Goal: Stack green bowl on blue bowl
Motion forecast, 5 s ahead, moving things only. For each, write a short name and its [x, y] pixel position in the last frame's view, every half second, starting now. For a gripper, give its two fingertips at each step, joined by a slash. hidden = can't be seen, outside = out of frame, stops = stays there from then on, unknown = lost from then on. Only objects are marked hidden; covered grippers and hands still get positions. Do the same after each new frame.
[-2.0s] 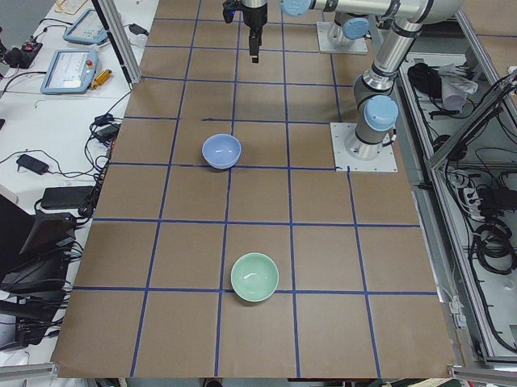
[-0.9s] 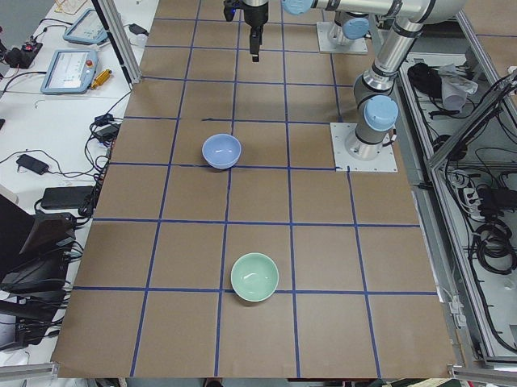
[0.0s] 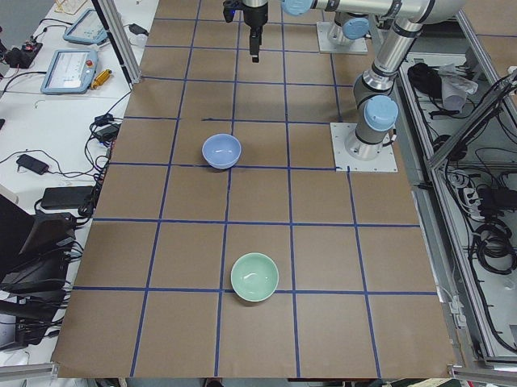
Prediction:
robot's left gripper: [256, 63]/[258, 47] [256, 64]/[258, 48] [254, 66]/[257, 50] [247, 88]/[256, 71] [247, 125]/[260, 106] [251, 175]/[270, 157] [261, 210]/[283, 193] [268, 243]/[291, 227] [264, 258]/[288, 246] [264, 269]/[288, 259] [264, 273]/[289, 264]

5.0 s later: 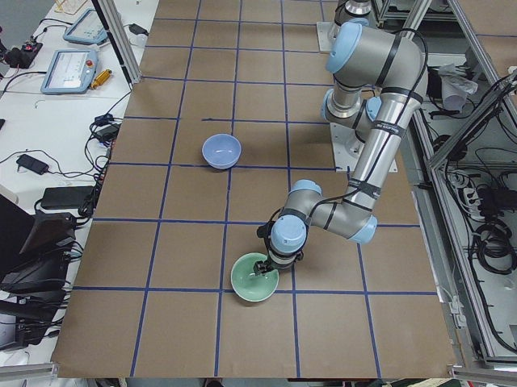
green bowl: [254, 277] [254, 277] [254, 277] [254, 277] [256, 279] [257, 281] [258, 283] [257, 283] [256, 283] [245, 266] [237, 247]
robot's left gripper: [264, 273]/[289, 264] [264, 276]/[289, 268] [263, 281]/[288, 272] [264, 281]/[287, 273] [270, 280]/[282, 276] [275, 279]/[278, 278] [276, 279]/[279, 278] [276, 279]/[279, 278] [276, 278]/[279, 277] [268, 264]/[270, 264] [249, 226]/[251, 225]

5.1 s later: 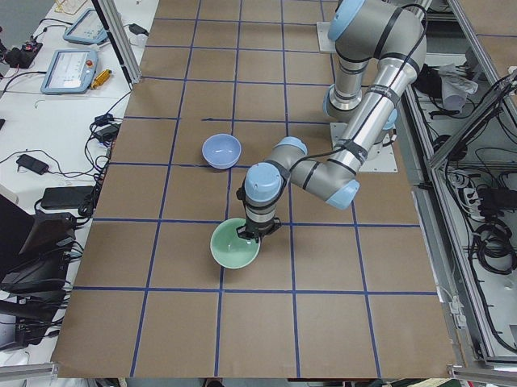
green bowl: [235, 244] [221, 197] [207, 151] [208, 139] [213, 140] [217, 141] [220, 142] [221, 145] stops
robot's left gripper: [243, 216]/[245, 216] [227, 166]/[228, 166] [220, 138]/[221, 137] [228, 136]/[229, 135] [233, 140]/[234, 139] [237, 139]/[238, 139] [234, 140]/[241, 137] [223, 129]/[242, 123] [225, 107]/[238, 93] [239, 80]/[243, 64] [249, 66]/[251, 50]

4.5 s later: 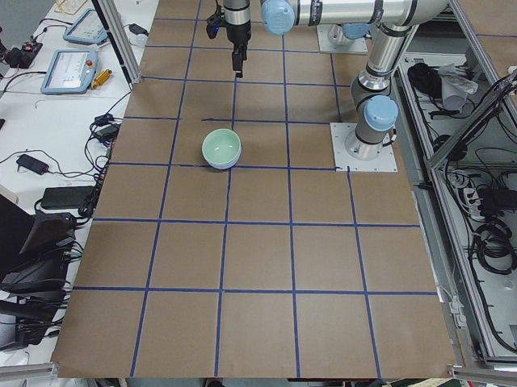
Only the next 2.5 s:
robot's left gripper: [240, 78]/[243, 62] [249, 65]/[252, 50] [253, 62]/[255, 47] stops

